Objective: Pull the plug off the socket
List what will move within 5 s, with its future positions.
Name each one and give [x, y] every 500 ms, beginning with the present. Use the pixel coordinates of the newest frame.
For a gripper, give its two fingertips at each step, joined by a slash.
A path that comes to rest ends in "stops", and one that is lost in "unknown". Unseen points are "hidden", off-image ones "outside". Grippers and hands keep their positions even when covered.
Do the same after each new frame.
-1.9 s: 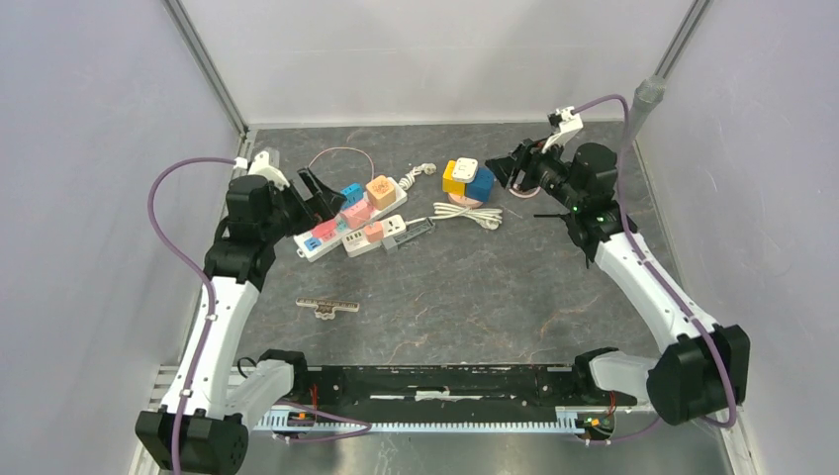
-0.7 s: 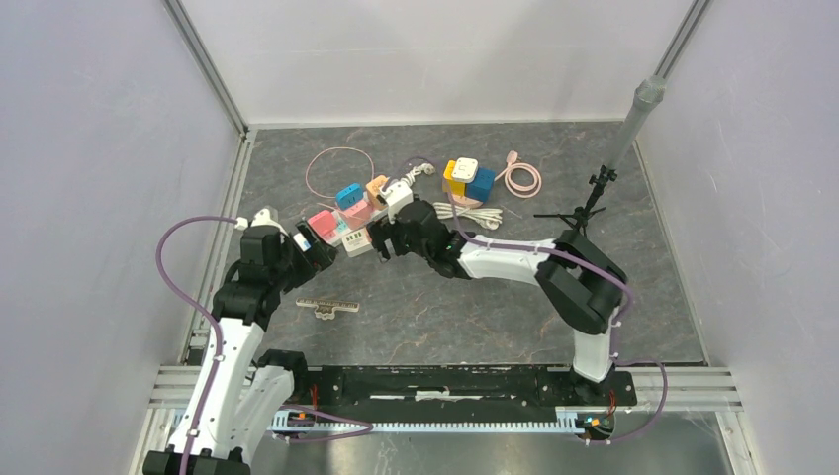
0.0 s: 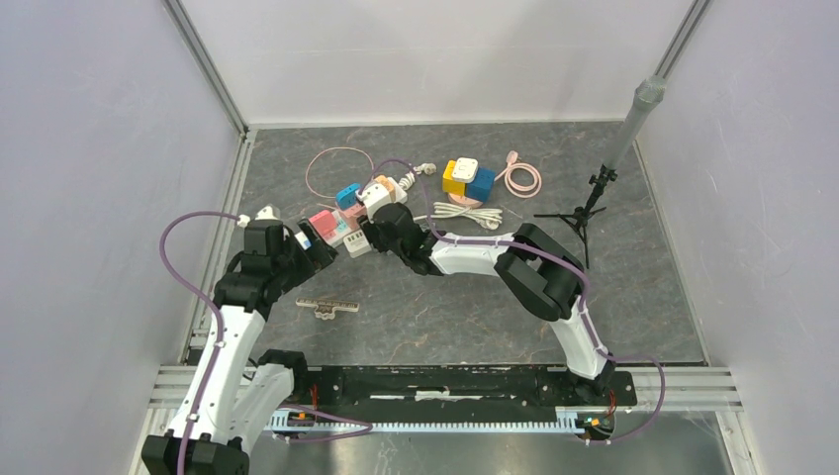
short white power strip: [375, 235] [386, 248] stops
robot's left gripper: [305, 271]/[334, 251] [332, 283]/[357, 264] [344, 281]/[362, 260] [359, 279]/[372, 266] [356, 276]/[366, 265] [363, 269]/[371, 261] [348, 255]/[361, 243] [295, 242]/[316, 222] [299, 245]/[324, 223] [298, 247]/[325, 222] [295, 240]/[326, 217]
robot's right gripper: [369, 231]/[382, 222] [384, 247]/[398, 237] [381, 252]/[400, 239] [383, 251]/[396, 241] [383, 251]/[396, 242] [371, 232]/[385, 223] [390, 219]/[405, 209] [411, 282]/[420, 268] [471, 311]/[480, 296] [486, 322]/[505, 291] [433, 265]/[459, 235]

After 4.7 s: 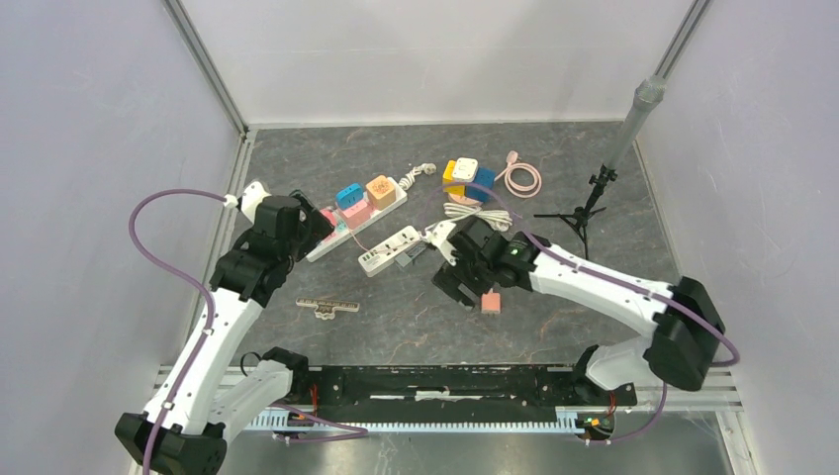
white square plug adapter: [465, 169] [465, 169] [465, 169] [465, 169] [461, 167] [453, 166] [455, 171] [454, 170] stops
dark blue cube adapter: [480, 184] [480, 184] [480, 184] [480, 184] [476, 184] [471, 181] stops
yellow cube adapter: [456, 178] [456, 178] [456, 178] [456, 178] [452, 176] [447, 177] [448, 184] stops
robot's left gripper: [295, 244]/[324, 219] [299, 243]/[332, 222] [312, 241]/[346, 224] [376, 198]/[404, 186] [396, 178]/[423, 169] [403, 184]/[428, 175] [424, 185]/[443, 171] [434, 187]/[453, 177] [432, 184]/[450, 176] [424, 174]/[439, 166] [428, 185]/[440, 179]
robot's right gripper: [459, 300]/[481, 269] [412, 240]/[442, 215] [388, 194]/[423, 184] [467, 168]/[496, 168] [458, 168]/[471, 173] [460, 166]/[460, 166] [464, 173]/[464, 173] [449, 167]/[461, 170] [448, 172]/[456, 176] stops

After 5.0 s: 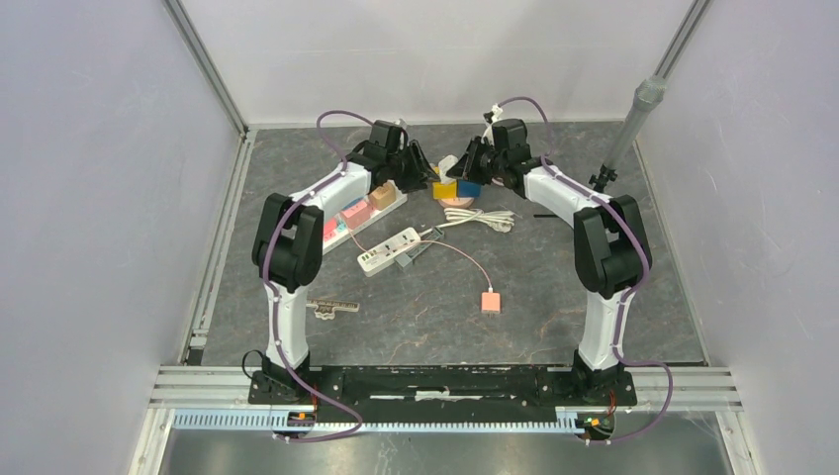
white square plug adapter: [448, 168] [452, 164] hidden [451, 161] [453, 147] [479, 153] [495, 232] [499, 262] stops
robot's left gripper: [429, 185]/[440, 179] [436, 188]/[446, 182] [439, 186]/[445, 183] [438, 188]/[443, 184] [439, 188]/[444, 184] [428, 184]/[450, 171] [413, 168]/[438, 160] [404, 181]/[431, 174] [398, 175]/[425, 168] [365, 158]/[394, 147] [391, 166]/[416, 157]
robot's right gripper: [452, 173]/[455, 174] [452, 171]/[456, 171] [452, 164]/[453, 164] [450, 164]/[453, 164] [453, 148]/[456, 148] [480, 155]/[483, 154] [500, 237]/[503, 236] [495, 264]/[499, 263] [501, 255]/[527, 249] [484, 198]/[516, 193] [475, 150]/[499, 154]

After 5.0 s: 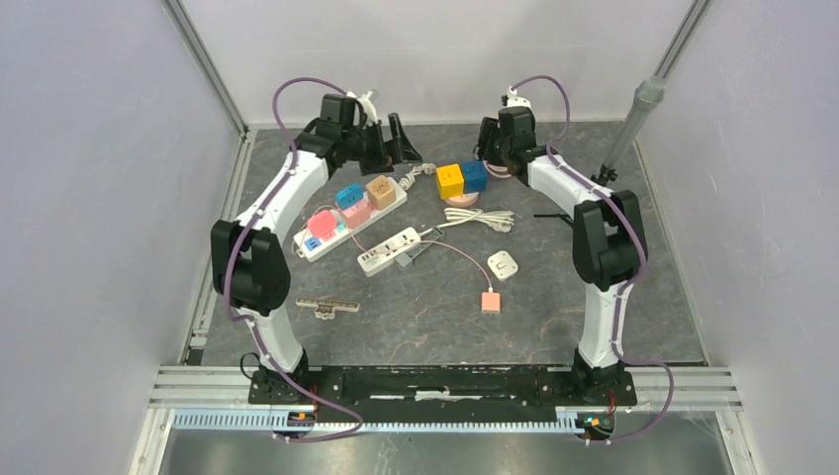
dark blue cube adapter: [473, 176] [473, 180] [473, 194] [473, 197] [473, 197] [473, 198] [470, 199] stops
robot's left gripper: [395, 168]/[421, 160] [427, 195]/[453, 191] [427, 203]/[449, 197] [429, 200]/[451, 193] [431, 202]/[452, 194] [433, 204]/[452, 196] [432, 201]/[448, 195] stops
robot's right gripper: [476, 151]/[496, 154] [471, 158]/[480, 160] [474, 178]/[488, 181] [471, 163]/[490, 143] [471, 200]/[478, 176] [469, 206]/[473, 186] [467, 207]/[472, 187] [464, 206]/[470, 187] stops

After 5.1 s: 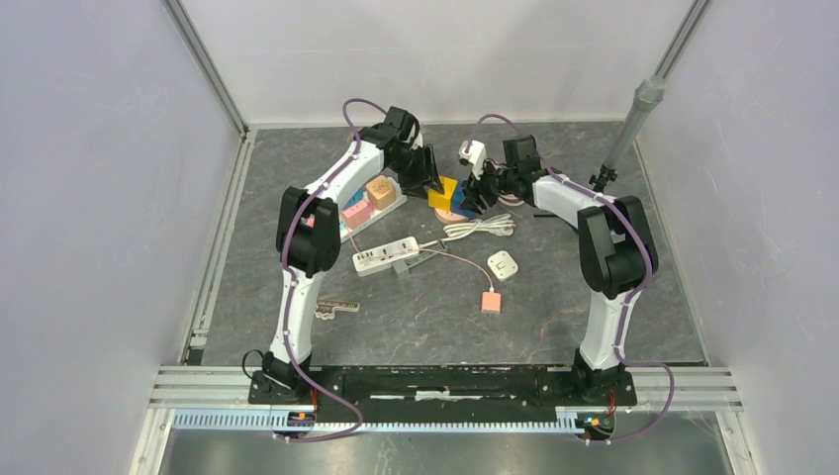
dark blue cube adapter: [464, 201] [465, 199] [466, 200] [468, 202] [469, 202] [469, 202] [469, 202] [467, 195] [470, 185] [481, 180] [517, 208]
robot's left gripper: [429, 198]/[443, 194] [429, 199]/[443, 195] [429, 200]/[444, 196] [432, 202]/[446, 198] [434, 202]/[448, 198] [433, 201]/[448, 198] [434, 202]/[448, 198] [432, 202]/[446, 199] [433, 201]/[447, 198] [431, 194]/[449, 192] [405, 173]/[438, 173]
robot's right gripper: [459, 206]/[467, 188] [459, 205]/[466, 187] [460, 207]/[468, 189] [463, 208]/[470, 190] [465, 208]/[472, 191] [464, 206]/[472, 189] [464, 206]/[472, 189] [462, 204]/[471, 187] [457, 193]/[464, 173] [471, 180]/[484, 165] [512, 199]/[533, 194]

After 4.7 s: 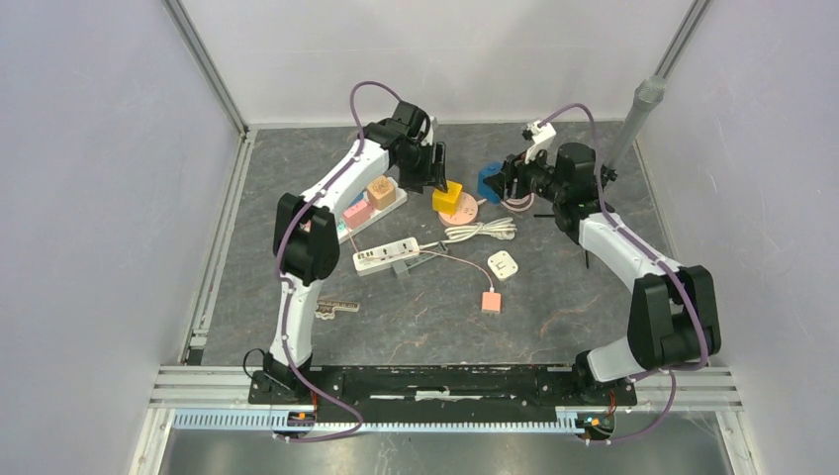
dark blue cube adapter: [493, 182] [534, 226] [537, 236] stops
robot's left gripper: [424, 191]/[446, 190] [399, 164]/[432, 165] [395, 158]/[429, 160] [409, 166]/[441, 169] [429, 191]/[458, 195] [437, 196]/[462, 200] [438, 196]/[460, 200] [437, 197]/[459, 200] stops
robot's right gripper: [487, 179]/[504, 169] [523, 217]/[546, 214] [527, 241]/[550, 238] [510, 223]/[542, 214] [473, 203]/[496, 189] [473, 207]/[484, 205] [471, 210]/[480, 210] [470, 211]/[478, 210] stops

